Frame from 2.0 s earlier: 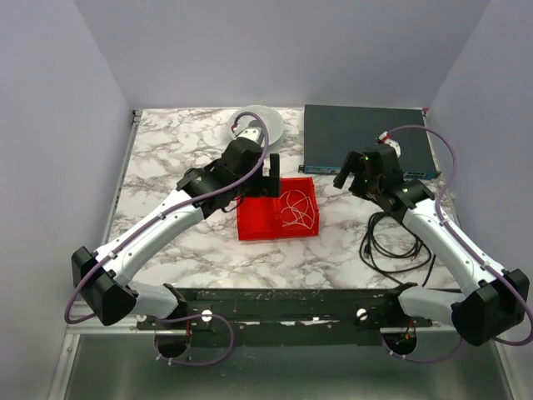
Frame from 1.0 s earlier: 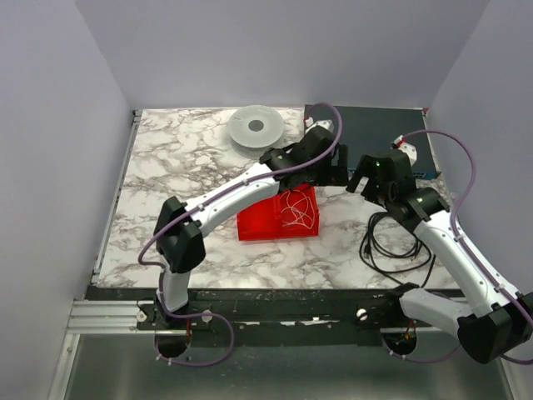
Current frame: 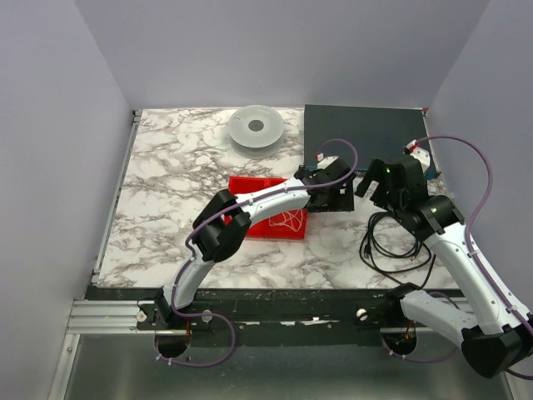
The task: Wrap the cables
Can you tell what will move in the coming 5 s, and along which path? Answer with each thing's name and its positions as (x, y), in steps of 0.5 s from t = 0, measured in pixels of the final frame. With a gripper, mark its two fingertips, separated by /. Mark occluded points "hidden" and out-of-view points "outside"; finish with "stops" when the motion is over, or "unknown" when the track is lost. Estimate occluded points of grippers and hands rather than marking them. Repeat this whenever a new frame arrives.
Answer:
red two-compartment bin: (267, 208) (227, 201) (193, 201) (168, 202) (155, 205) (150, 207) stops
thin white cable: (286, 212) (247, 208) (213, 204) (189, 204) (178, 205) (173, 205) stops
robot's left gripper: (320, 210)/(347, 208) (277, 206)/(303, 198) (239, 194)/(261, 178) (211, 195)/(232, 179) (196, 201)/(219, 186) (229, 151)/(253, 139) (252, 147)/(263, 127) (243, 145)/(251, 126) (245, 148)/(250, 131) (248, 141)/(250, 132) (249, 128)/(249, 128)
robot's right gripper: (361, 186)/(390, 198) (357, 186)/(385, 198) (355, 188)/(383, 200) (354, 192)/(381, 203) stops

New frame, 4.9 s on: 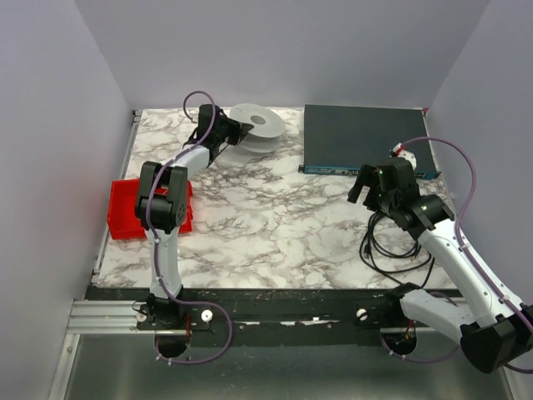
translucent white spool: (257, 127) (247, 151) (259, 193) (270, 188) (273, 190) stops
robot's left gripper: (249, 125)/(249, 125) (249, 151)/(249, 151) (260, 200)/(260, 200) (280, 194)/(280, 194) (285, 196)/(286, 196) (285, 196)/(289, 196) (277, 193)/(293, 194) (250, 169)/(275, 165) (163, 219)/(179, 203) (169, 219)/(175, 209) (173, 214)/(173, 214)
robot's right gripper: (352, 192)/(380, 202) (349, 188)/(377, 197) (341, 187)/(368, 196) (340, 190)/(367, 199) (340, 193)/(367, 203) (340, 195)/(367, 205) (339, 195)/(366, 205) (337, 195)/(364, 205) stops

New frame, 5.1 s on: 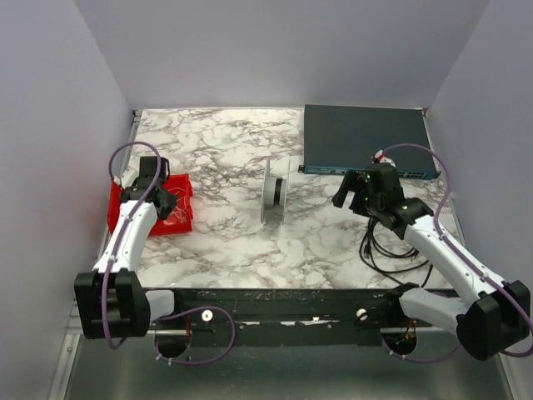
thin white cable: (173, 203) (165, 192) (179, 146) (212, 122) (237, 110) (250, 113) (260, 124) (271, 120) (295, 121) (307, 137) (315, 160)
robot's left gripper: (170, 208)/(170, 208) (152, 155)/(152, 155) (180, 91)/(180, 91) (230, 51)/(230, 51) (252, 34)/(252, 34) (266, 37)/(266, 37) (269, 58)/(269, 58) (246, 87)/(246, 87) (248, 109)/(248, 109) (258, 120)/(258, 120) (280, 133)/(280, 133)
robot's right gripper: (335, 198)/(361, 206) (333, 179)/(360, 187) (333, 150)/(359, 159) (323, 146)/(347, 152) (268, 140)/(286, 134) (226, 134)/(247, 126) (244, 105)/(259, 106) (299, 70)/(314, 75) (330, 58)/(346, 65) (374, 64)/(393, 73) (337, 170)/(361, 176)

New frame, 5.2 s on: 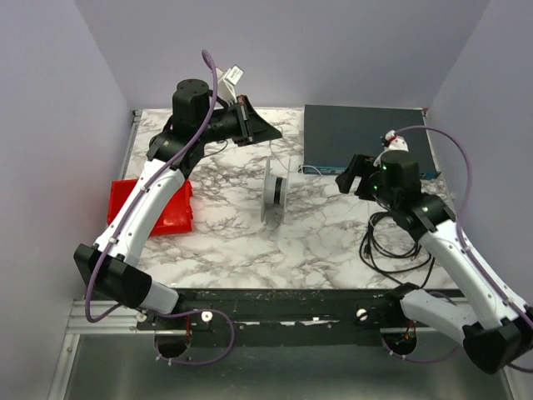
thin white cable: (318, 169) (314, 173) (305, 175) (308, 177) (314, 177) (316, 178) (316, 181) (315, 193) (314, 210) (313, 217) (314, 216)
robot's left gripper: (281, 134)/(281, 134) (290, 144)/(290, 144) (294, 144)/(294, 144) (297, 150)/(297, 150) (307, 160)/(310, 160) (311, 161)/(315, 161) (309, 162)/(309, 162) (294, 157)/(294, 157) (292, 167)/(292, 167) (295, 165)/(295, 165) (299, 164)/(299, 164)
robot's right gripper: (338, 178)/(362, 182) (311, 147)/(329, 143) (292, 147)/(308, 137) (298, 141)/(298, 141) (312, 143)/(312, 143) (315, 139)/(315, 139) (322, 145)/(322, 145) (322, 154)/(327, 153) (304, 166)/(318, 158) (297, 168)/(308, 160) (296, 170)/(307, 162)

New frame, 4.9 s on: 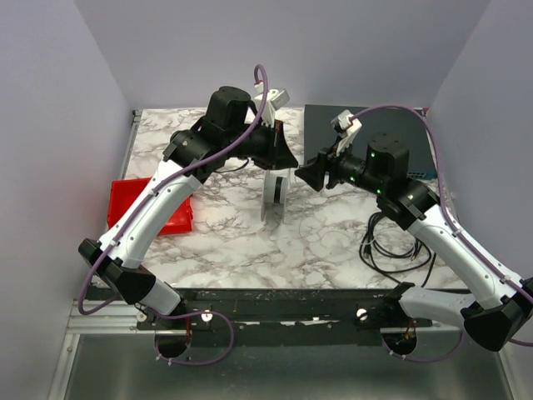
thin white cable: (313, 217) (317, 212) (321, 206) (321, 211) (317, 210) (315, 209) (318, 204) (324, 194) stops
robot's left gripper: (297, 164)/(297, 164) (296, 177)/(300, 178) (295, 175)/(302, 178) (279, 166)/(288, 169) (274, 168)/(284, 171) (272, 169)/(281, 171) (273, 173)/(283, 175) (293, 181)/(302, 184) (312, 184)/(320, 186) (310, 175)/(319, 176) (316, 176)/(319, 177)
robot's right gripper: (296, 171)/(307, 162) (299, 160)/(299, 160) (312, 156)/(313, 156) (325, 201)/(333, 201) (307, 200)/(315, 201) (300, 199)/(305, 200) (309, 183)/(309, 183) (317, 172)/(317, 172) (316, 165)/(316, 165) stops

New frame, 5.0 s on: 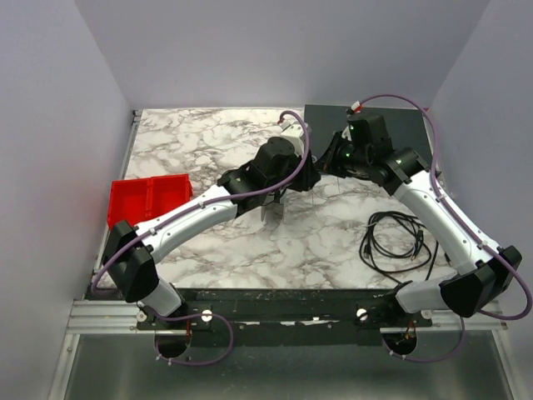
thin white cable: (326, 191) (328, 207) (322, 208) (316, 208) (315, 209) (314, 209) (321, 198) (313, 203) stops
robot's left gripper: (316, 176)/(319, 177) (318, 183)/(318, 183) (301, 153)/(301, 153) (301, 153)/(301, 153) (299, 154)/(299, 154) (293, 160)/(293, 160) (284, 167)/(288, 166) (265, 173)/(279, 171) (248, 180)/(263, 179) (243, 175)/(259, 174) (245, 176)/(262, 175)
robot's right gripper: (314, 167)/(314, 167) (322, 157)/(339, 164) (331, 157)/(346, 161) (298, 181)/(312, 174) (298, 183)/(308, 178) (300, 190)/(310, 186) (305, 168)/(305, 168) (294, 181)/(294, 181) (289, 182)/(289, 182) (292, 176)/(292, 176) (295, 184)/(295, 184)

